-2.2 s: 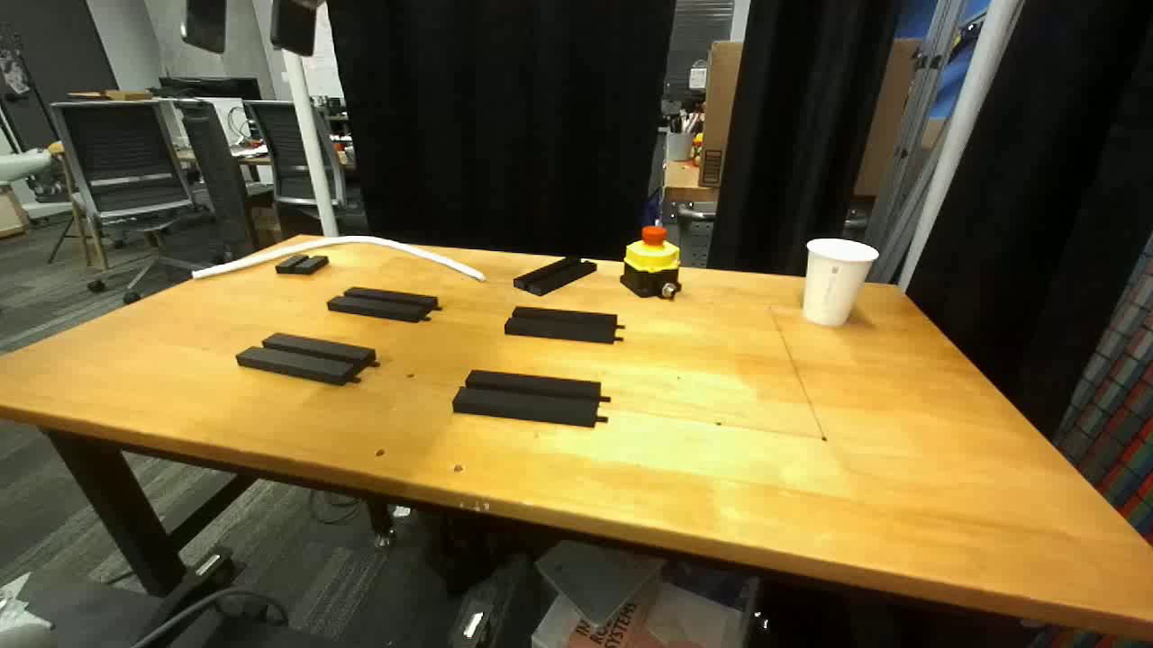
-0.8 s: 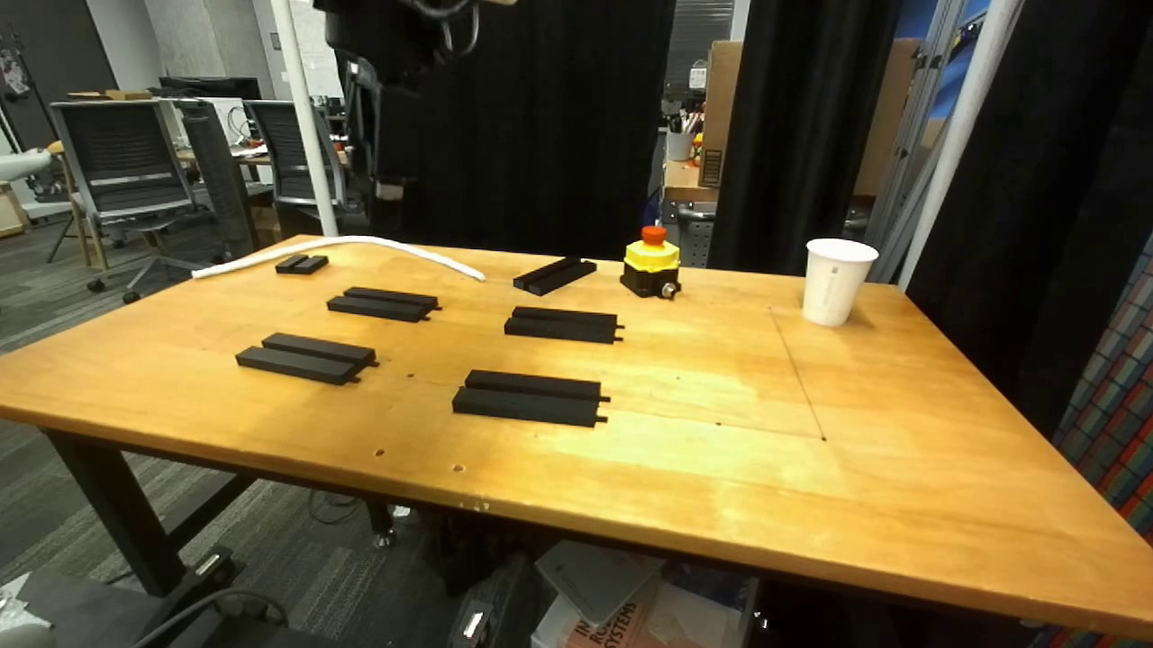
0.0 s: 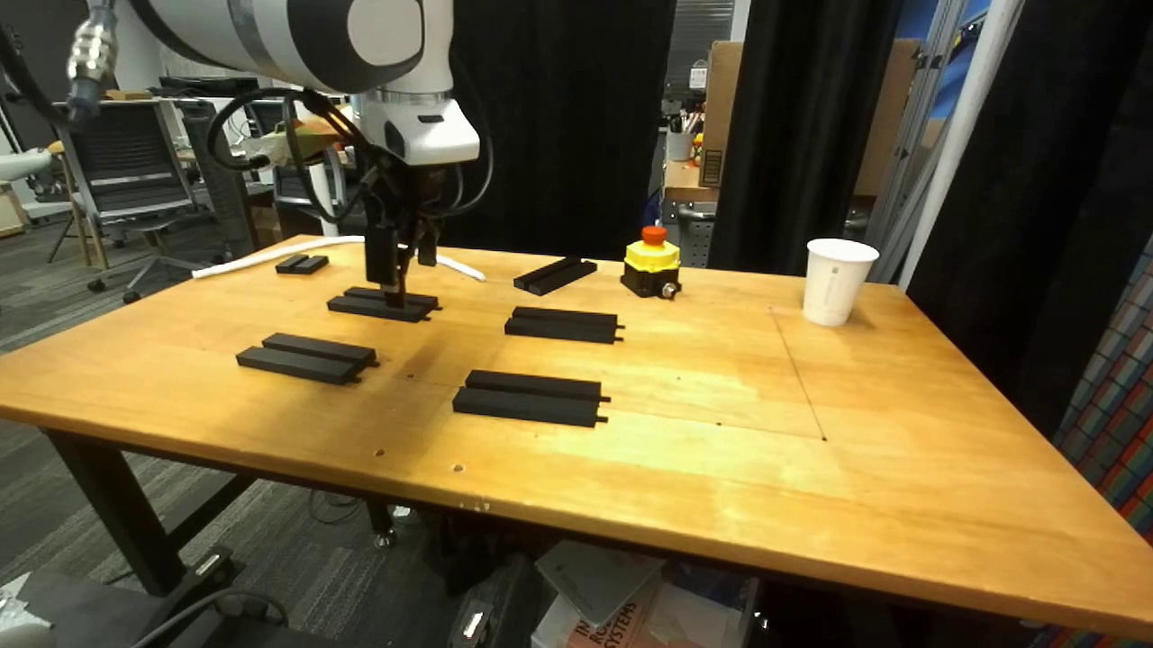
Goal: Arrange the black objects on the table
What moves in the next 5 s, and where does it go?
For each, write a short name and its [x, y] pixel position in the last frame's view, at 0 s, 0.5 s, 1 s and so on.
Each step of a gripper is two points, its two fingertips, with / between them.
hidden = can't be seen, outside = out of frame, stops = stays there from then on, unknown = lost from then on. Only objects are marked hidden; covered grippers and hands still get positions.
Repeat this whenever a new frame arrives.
black grooved track piece: [562, 324] [562, 324] [562, 324] [562, 324] [562, 324] [562, 324] [562, 324] [563, 323] [557, 320] [530, 311] [493, 306]
gripper: [399, 304]/[427, 265] [433, 319]/[478, 285] [488, 282]/[526, 254] [518, 289]/[539, 263] [526, 303]/[537, 277] [519, 320]/[529, 294] [515, 329]/[527, 303] [516, 331]/[529, 305] [518, 332]/[527, 312] [485, 314]/[497, 294] [446, 306]/[461, 288]

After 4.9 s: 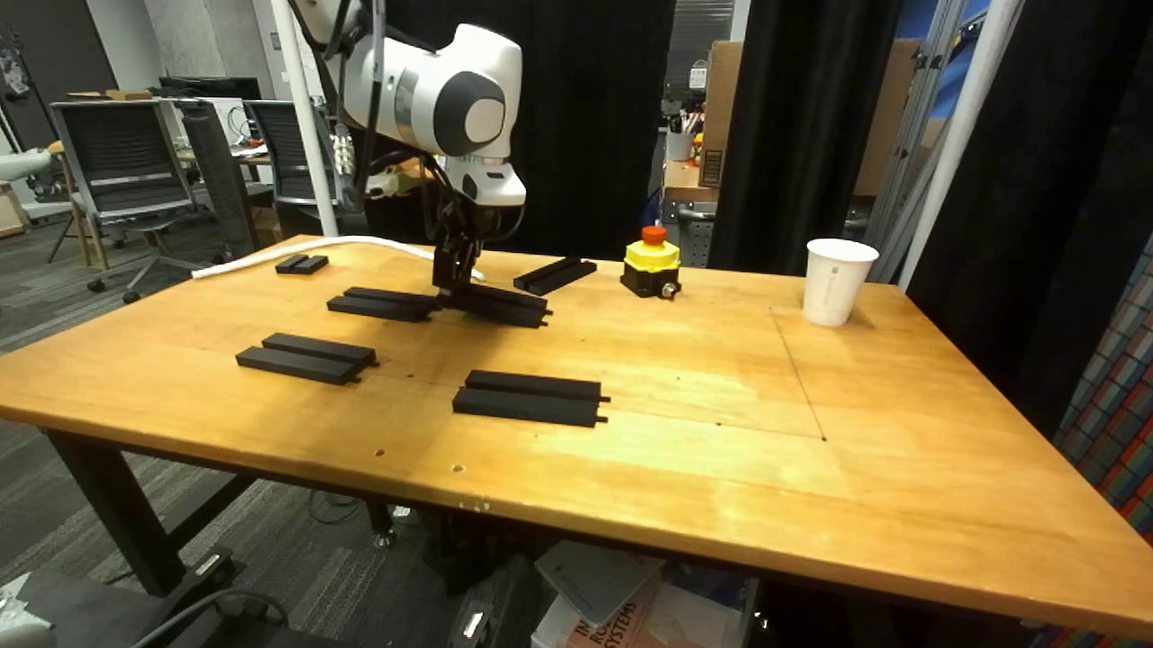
gripper: [449, 306]/[463, 287] [439, 309]/[455, 291] [422, 314]/[441, 296] [420, 314]/[439, 296] [420, 314]/[440, 297] [420, 314]/[440, 297] [422, 314]/[443, 297] [430, 322]/[450, 305] [430, 322]/[450, 305] stops

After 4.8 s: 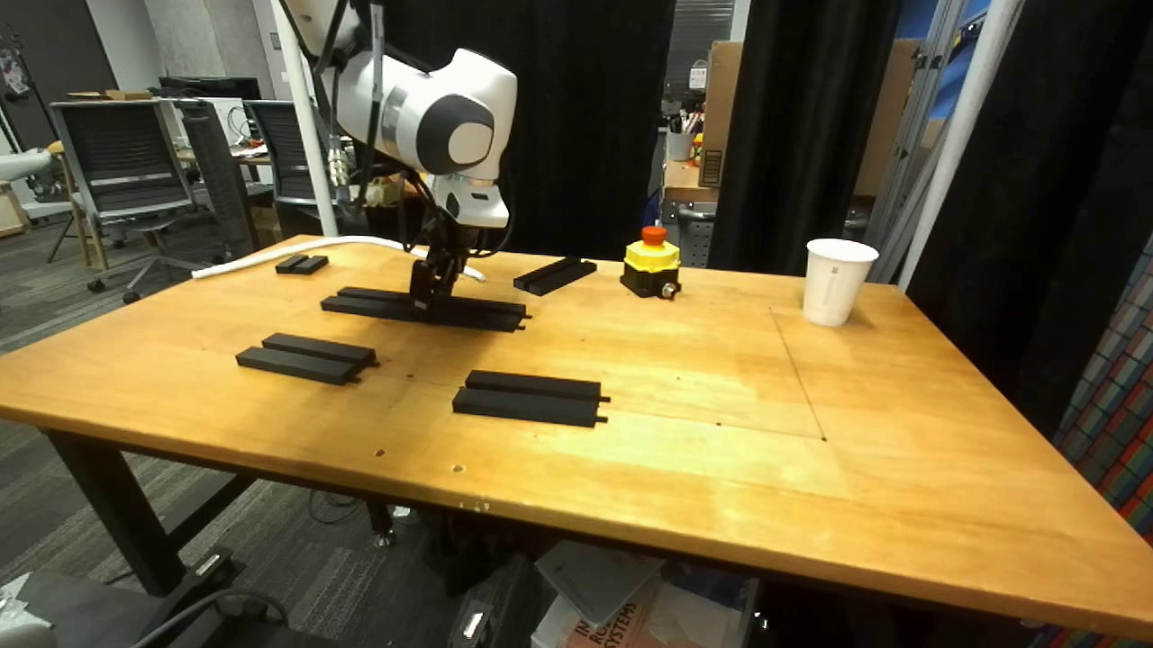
gripper: [424, 319]/[442, 302] [421, 318]/[440, 300] [417, 317]/[437, 300] [413, 317]/[433, 300] [410, 317]/[435, 294] [431, 284]/[453, 261] [464, 311]/[487, 283] [463, 392]/[487, 353] [477, 411]/[501, 365] [501, 404]/[522, 356] [506, 420]/[523, 372]

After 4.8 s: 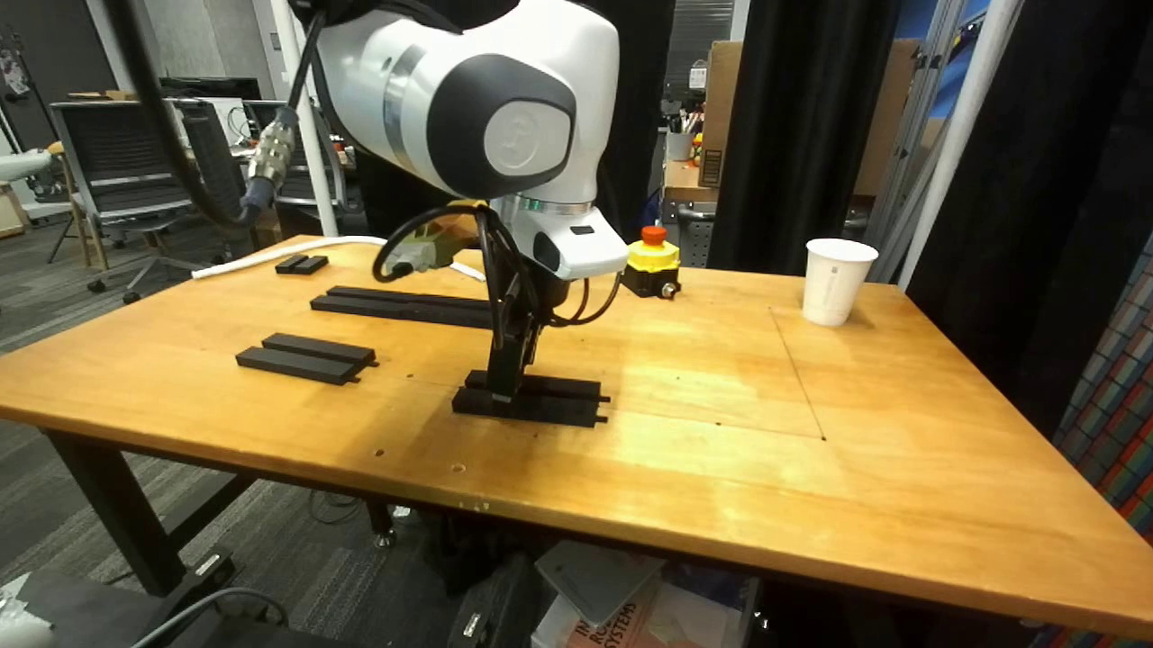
black grooved track piece: [530, 398] [530, 398] [530, 398] [531, 392] [540, 377] [562, 345] [573, 314] [573, 307] [570, 306] [560, 317] [556, 317]
gripper: [505, 413]/[523, 364] [512, 419]/[526, 372] [520, 415]/[533, 371] [523, 413]/[533, 378] [530, 400]/[539, 369] [557, 363]/[563, 335] [570, 329]/[575, 305] [567, 316]/[573, 294] [565, 318]/[573, 298] [550, 328]/[561, 309] [543, 327]/[555, 308]

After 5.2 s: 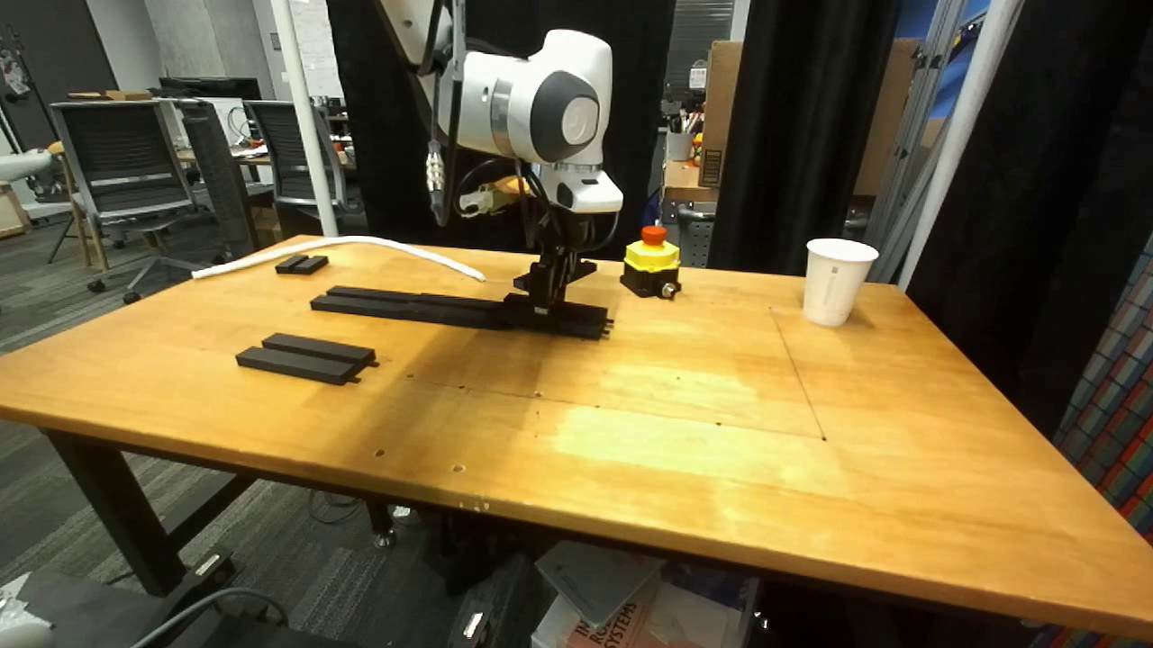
black grooved track piece: [367, 302] [367, 302] [366, 302] [361, 302] [357, 300] [351, 299] [348, 298] [346, 297] [341, 297] stops
black grooved track piece: [463, 311] [463, 312] [461, 313] [457, 311] [452, 309] [446, 308] [443, 307] [441, 306] [437, 305] stops
black grooved track piece: [555, 317] [562, 319] [559, 324] [554, 322] [547, 319] [540, 316] [538, 314] [537, 313] [532, 311] stops
gripper: [544, 327]/[556, 308] [552, 330]/[565, 312] [549, 336]/[562, 318] [544, 333]/[557, 315] [539, 333]/[551, 315] [532, 329]/[544, 311] [529, 325]/[541, 307] [529, 324]/[541, 306] [523, 321]/[535, 303] stops

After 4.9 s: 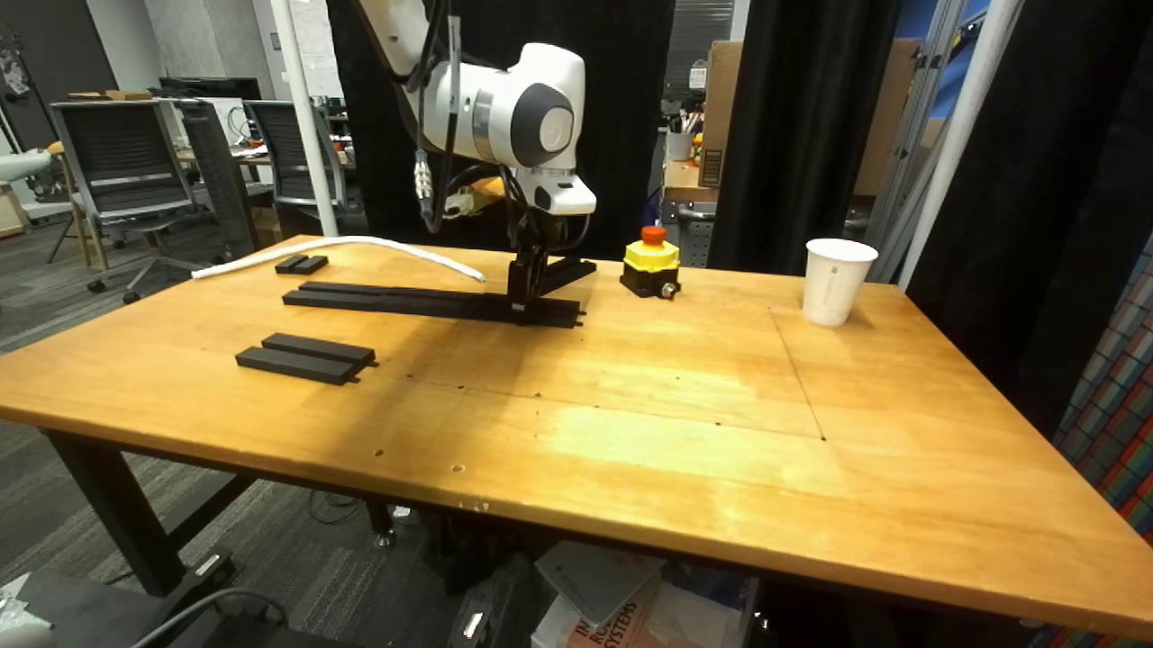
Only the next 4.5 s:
gripper: [521, 322]/[531, 305] [513, 322]/[522, 304] [512, 321]/[522, 304] [503, 323]/[516, 300] [476, 312]/[490, 290] [421, 285]/[434, 264] [401, 278]/[406, 258] [436, 233]/[416, 222] [427, 194]/[381, 189] [401, 182]/[335, 167]

